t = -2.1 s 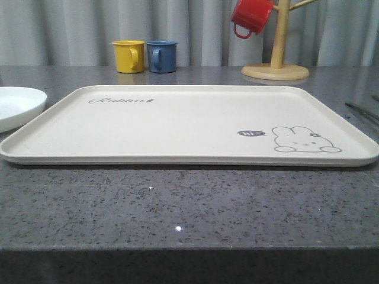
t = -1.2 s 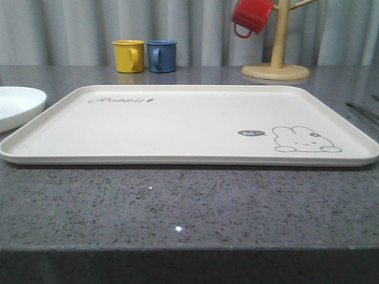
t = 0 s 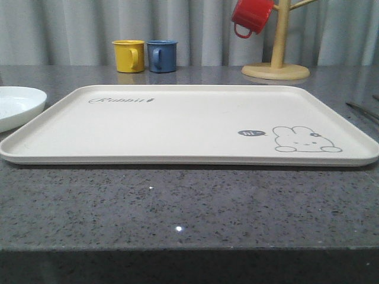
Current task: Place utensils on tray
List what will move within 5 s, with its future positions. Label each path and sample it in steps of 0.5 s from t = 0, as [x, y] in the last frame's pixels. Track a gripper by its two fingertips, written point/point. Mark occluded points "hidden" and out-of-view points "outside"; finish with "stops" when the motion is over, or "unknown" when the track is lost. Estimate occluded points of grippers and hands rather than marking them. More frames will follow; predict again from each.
white plate: [19, 108] [19, 108] [19, 108] [19, 108] [19, 107] [20, 106] [44, 58] [95, 49] [124, 86] [124, 115] [124, 117]
robot's left gripper: outside outside outside outside outside outside outside [48, 15]/[49, 15] [80, 64]/[81, 64] [76, 98]/[86, 97] [55, 12]/[77, 9]

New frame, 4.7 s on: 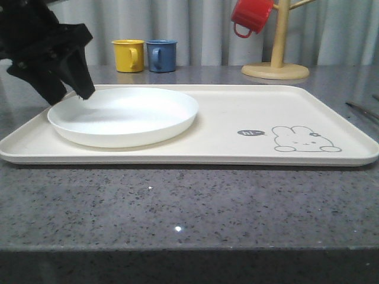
metal fork: [364, 111] [364, 111] [364, 111] [364, 111] [364, 111] [364, 111] [364, 111] [351, 80] [308, 67] [251, 94] [243, 121]
robot's left gripper: [69, 91]/[90, 89] outside outside outside outside outside stops
robot's right gripper: outside outside outside outside outside outside outside outside [301, 49]/[307, 50] [245, 92]/[250, 92] [241, 110]/[247, 111]

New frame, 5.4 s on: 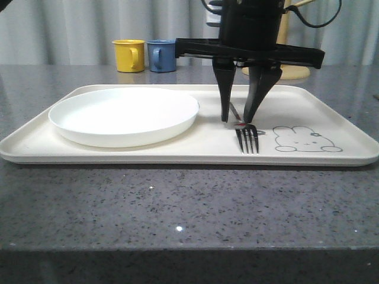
pair of metal chopsticks: [376, 98] [376, 98] [376, 98] [376, 98] [376, 98] [360, 89] [301, 107] [281, 118] [275, 123] stops
robot's right gripper: [233, 111]/[254, 113] [272, 36]/[297, 35] outside outside outside outside [306, 100]/[318, 103] [281, 115]/[302, 121] [343, 59]/[371, 60] outside outside

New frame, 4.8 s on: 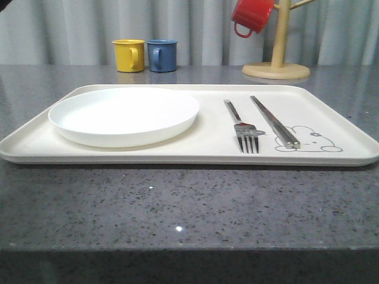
robot's right gripper: outside outside outside [322, 78]/[328, 79] [305, 108]/[317, 111] [329, 62]/[354, 66] outside outside outside outside outside

